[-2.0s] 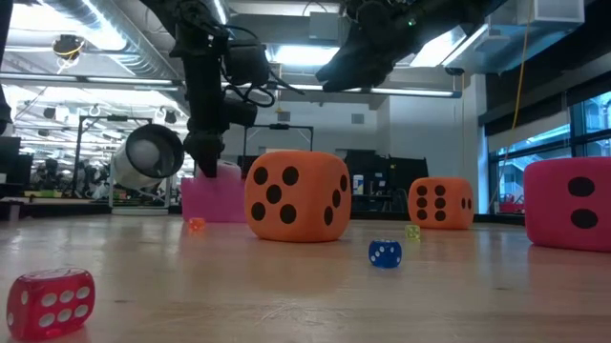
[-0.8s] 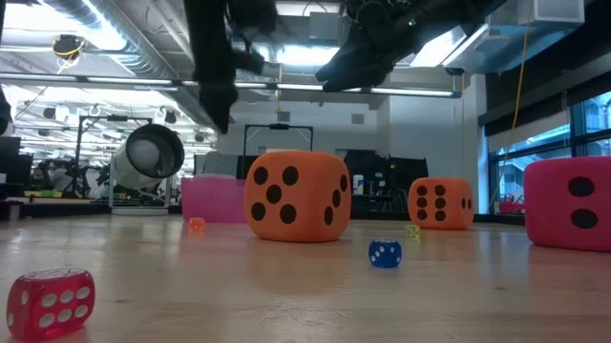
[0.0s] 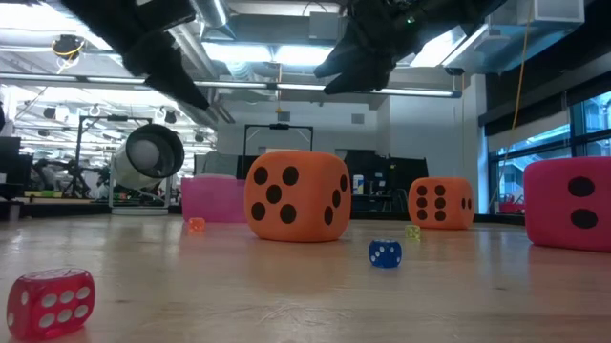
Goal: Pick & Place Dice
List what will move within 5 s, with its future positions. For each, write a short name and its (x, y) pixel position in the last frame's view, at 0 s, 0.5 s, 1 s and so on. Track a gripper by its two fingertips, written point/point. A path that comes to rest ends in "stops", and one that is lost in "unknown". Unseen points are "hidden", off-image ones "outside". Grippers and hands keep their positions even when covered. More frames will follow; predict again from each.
robot's right gripper: (316, 75)/(325, 92) (336, 109)/(347, 118) (370, 148)/(380, 144) (386, 158)/(387, 149) (385, 158)/(401, 157) (388, 160)/(407, 159) (396, 163)/(413, 159) (420, 168)/(442, 163) (427, 169)/(449, 168) (428, 170)/(449, 173) (429, 172)/(450, 176)

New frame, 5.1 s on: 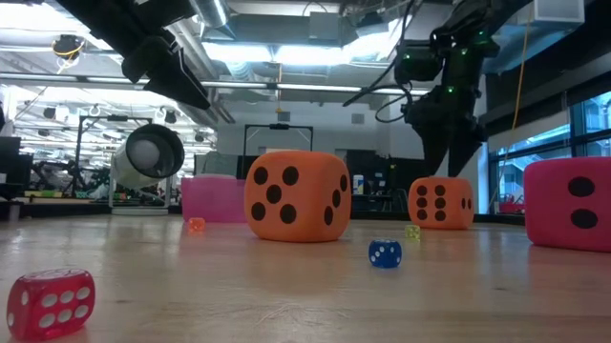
orange foam die: (440, 203) (440, 203) (443, 203) (442, 203) (443, 202) (442, 200) (441, 199) (439, 199) (435, 199) (431, 201) (427, 202)
robot's right gripper: (430, 175)/(450, 178) (431, 179)/(451, 181) (437, 181)/(455, 181) (433, 181)/(450, 179) (433, 183)/(451, 182) (429, 188)/(448, 186) (431, 188)/(446, 186) (430, 188)/(445, 185) (422, 181)/(435, 178) (406, 159)/(418, 161) (416, 166)/(439, 168)

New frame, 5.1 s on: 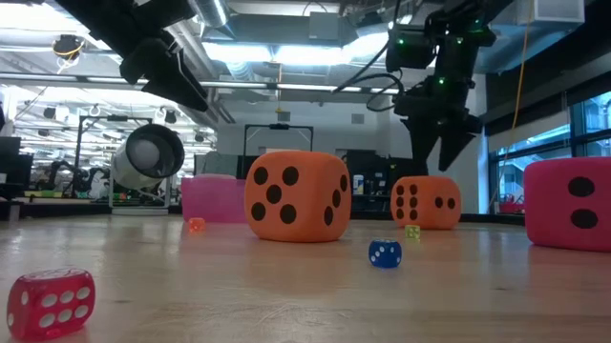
robot's right gripper: (417, 169)/(441, 170) (410, 168)/(437, 172) (401, 179)/(428, 186) (402, 180)/(428, 186) (399, 180)/(424, 185) (405, 170)/(432, 168) (401, 176)/(435, 175) (405, 181)/(441, 177) (411, 186)/(449, 182) (409, 192)/(445, 186) (407, 195)/(435, 188)

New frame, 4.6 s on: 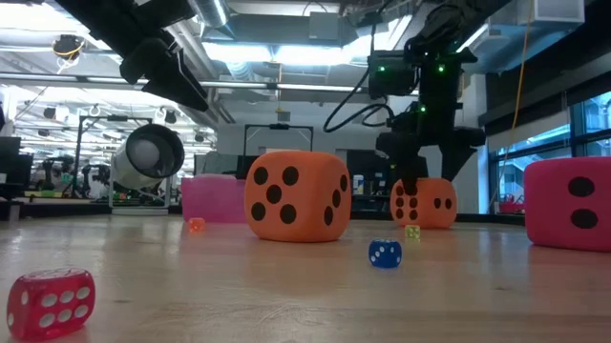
orange foam die: (424, 203) (418, 203) (378, 163) (338, 154) (298, 145) (266, 145) (264, 172) (262, 171) (261, 170) (259, 172) (262, 197)
robot's left gripper: (205, 93)/(207, 106) (205, 93)/(207, 106) (205, 93)/(207, 106) (205, 93)/(207, 106) (205, 93)/(207, 106) (205, 93)/(207, 106) (227, 67)/(235, 67) (227, 88)/(238, 98) (232, 124)/(241, 136) (255, 133)/(258, 135) (250, 164)/(251, 165)
robot's right gripper: (409, 194)/(443, 187) (406, 195)/(433, 187) (373, 147)/(394, 152) (316, 85)/(332, 92) (288, 133)/(301, 129) (275, 150)/(284, 144) (273, 170)/(280, 160) (269, 166)/(275, 154) (268, 167)/(275, 154) (262, 161)/(270, 150) (262, 161)/(270, 149)

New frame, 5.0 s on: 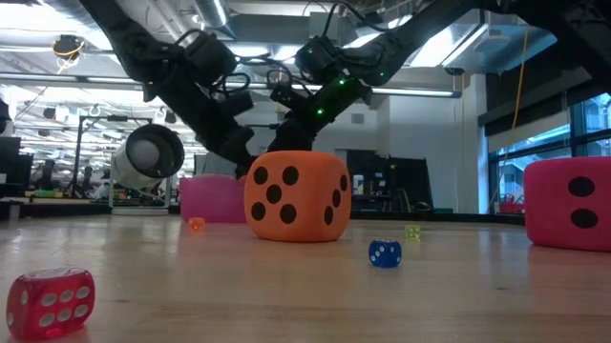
robot's left gripper: (250, 164)/(252, 165) (257, 125)/(257, 125) (261, 110)/(261, 109) (266, 97)/(265, 94) (269, 79)/(256, 68) (277, 62)/(260, 52) (320, 34)/(302, 20) (327, 31)/(315, 21) (332, 28)/(321, 11) (340, 71)/(325, 61) (334, 148)/(306, 145)
robot's right gripper: (262, 161)/(270, 149) (294, 171)/(301, 150) (305, 148)/(313, 132) (370, 91)/(381, 86) (402, 53)/(399, 58) outside outside outside stops

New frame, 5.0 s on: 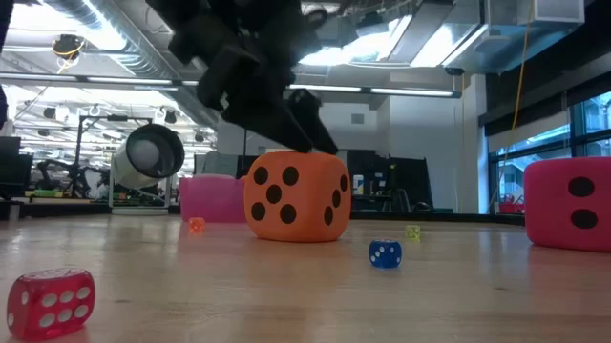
robot's left gripper: (333, 153)/(305, 151) (333, 140)/(302, 131) (332, 158)/(296, 155) (335, 140)/(321, 136) (313, 140)/(335, 132) (303, 148)/(329, 150) (287, 165)/(317, 165) (283, 181)/(313, 182) (286, 162)/(314, 158) (287, 164)/(312, 160) (283, 176)/(309, 176)
robot's right gripper: outside outside outside outside outside outside outside outside/(441, 33) (445, 38)/(404, 73) (426, 43)/(392, 76) (432, 43)/(394, 76)

